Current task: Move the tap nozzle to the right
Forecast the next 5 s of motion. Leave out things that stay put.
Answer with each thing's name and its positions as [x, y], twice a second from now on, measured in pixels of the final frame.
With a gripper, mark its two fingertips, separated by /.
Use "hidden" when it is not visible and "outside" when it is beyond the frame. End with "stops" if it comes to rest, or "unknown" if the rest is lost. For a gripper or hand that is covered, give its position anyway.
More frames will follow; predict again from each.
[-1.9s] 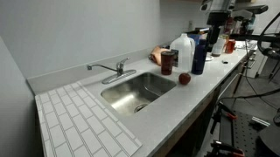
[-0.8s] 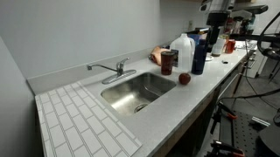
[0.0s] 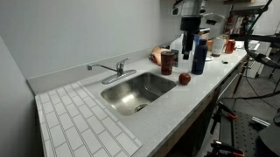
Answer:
gripper: [184, 54]/[185, 59] [167, 52]/[167, 57] [166, 51]/[166, 57] [156, 50]/[156, 56] [134, 50]/[133, 57] [115, 50]/[111, 56] [100, 56]/[95, 63] [87, 59]/[80, 66] [87, 66]/[81, 74] [89, 69]/[83, 76] [93, 71]/[86, 78]

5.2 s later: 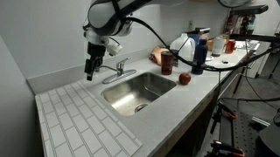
chrome tap nozzle: [106, 68] [111, 68] [117, 68] [126, 68] [130, 67] [132, 66] stops
gripper: [97, 73]/[90, 80] [105, 75]/[100, 81] [114, 75]/[109, 81] [124, 74]/[120, 80] [129, 72]/[127, 79] [132, 72]/[130, 78] [136, 70]/[133, 76] [138, 59]/[135, 63] [140, 43]/[138, 47] [145, 33]/[143, 37] [149, 29]/[148, 34]

